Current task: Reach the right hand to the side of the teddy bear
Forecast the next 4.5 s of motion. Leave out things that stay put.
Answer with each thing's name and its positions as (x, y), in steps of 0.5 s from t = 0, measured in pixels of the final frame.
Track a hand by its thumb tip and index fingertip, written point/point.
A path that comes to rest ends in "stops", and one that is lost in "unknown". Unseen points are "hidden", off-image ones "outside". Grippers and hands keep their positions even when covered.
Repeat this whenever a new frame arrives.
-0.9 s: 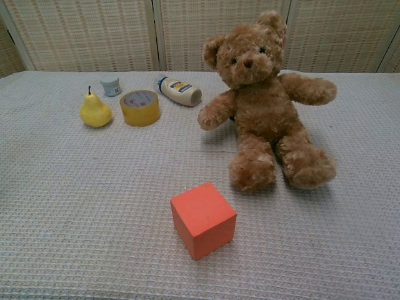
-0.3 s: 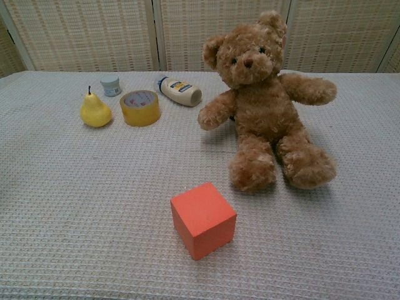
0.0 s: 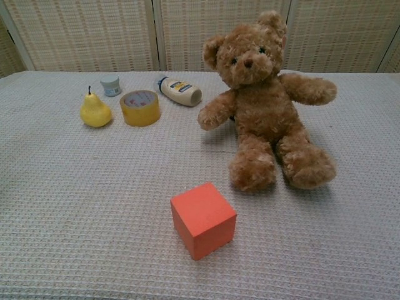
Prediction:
right robot hand: outside outside (373, 120)/(363, 75) (344, 110)/(340, 71) (329, 106)/(329, 73) (317, 107)/(320, 80) (317, 95)/(322, 71) (317, 100)/(323, 78) (320, 87)/(327, 66) (325, 93)/(332, 73)

